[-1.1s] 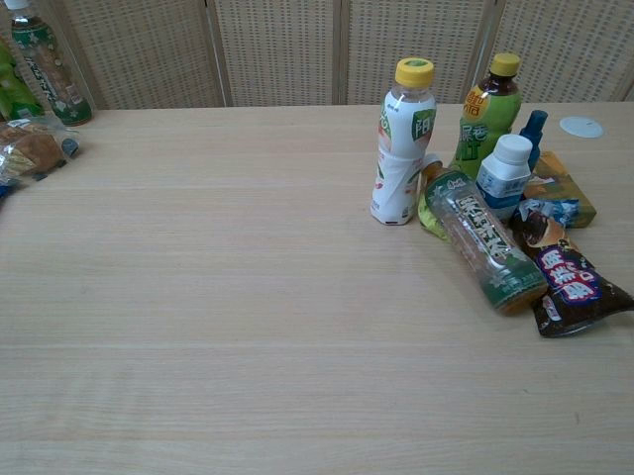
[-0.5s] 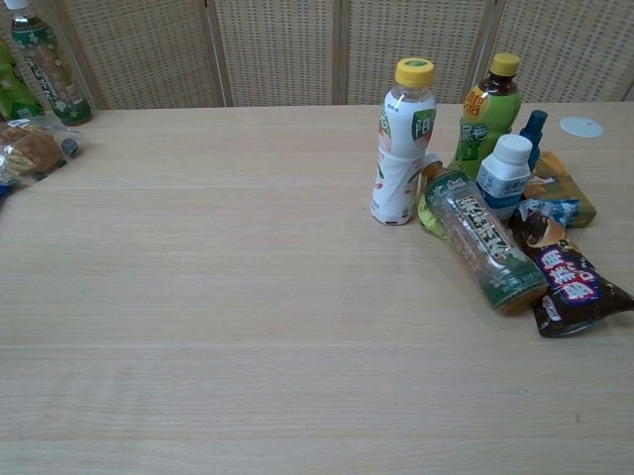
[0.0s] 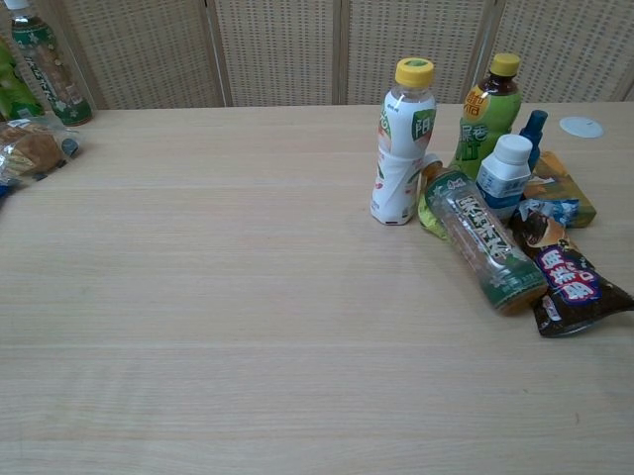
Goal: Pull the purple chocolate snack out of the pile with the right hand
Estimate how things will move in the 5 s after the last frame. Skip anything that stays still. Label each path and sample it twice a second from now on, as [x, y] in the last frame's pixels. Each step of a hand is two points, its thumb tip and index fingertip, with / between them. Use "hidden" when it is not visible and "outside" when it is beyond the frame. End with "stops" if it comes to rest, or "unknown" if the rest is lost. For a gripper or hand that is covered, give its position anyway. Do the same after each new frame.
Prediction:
purple chocolate snack: [565, 269] [565, 269] [565, 269] [569, 260] [584, 245] [592, 244] [592, 244] [592, 244] [597, 244] [629, 198] hidden
yellow and blue box: [557, 190] [557, 190] [557, 190] [554, 186] [549, 177] stops
right robot hand: outside [614, 296]/[589, 172] [587, 299]/[572, 184] [585, 290]/[580, 184] outside outside outside [596, 270]/[584, 178] [596, 270]/[597, 215] outside outside

